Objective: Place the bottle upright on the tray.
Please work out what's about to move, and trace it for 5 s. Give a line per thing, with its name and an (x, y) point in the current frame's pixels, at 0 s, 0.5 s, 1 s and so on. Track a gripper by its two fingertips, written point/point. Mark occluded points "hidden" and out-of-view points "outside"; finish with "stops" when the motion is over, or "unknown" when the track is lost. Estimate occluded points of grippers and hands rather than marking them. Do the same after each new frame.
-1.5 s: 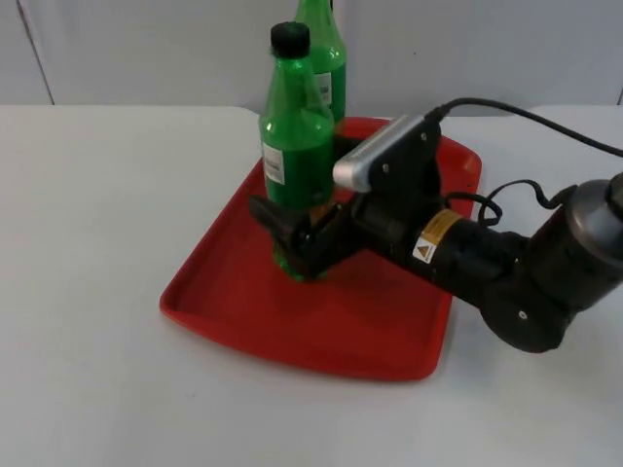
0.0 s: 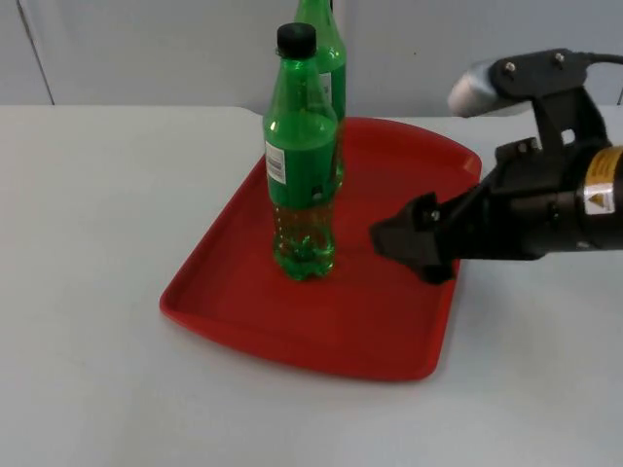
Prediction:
robot's right gripper: (401, 234)/(476, 204) (500, 227)/(590, 198) (603, 157)/outside outside outside stops

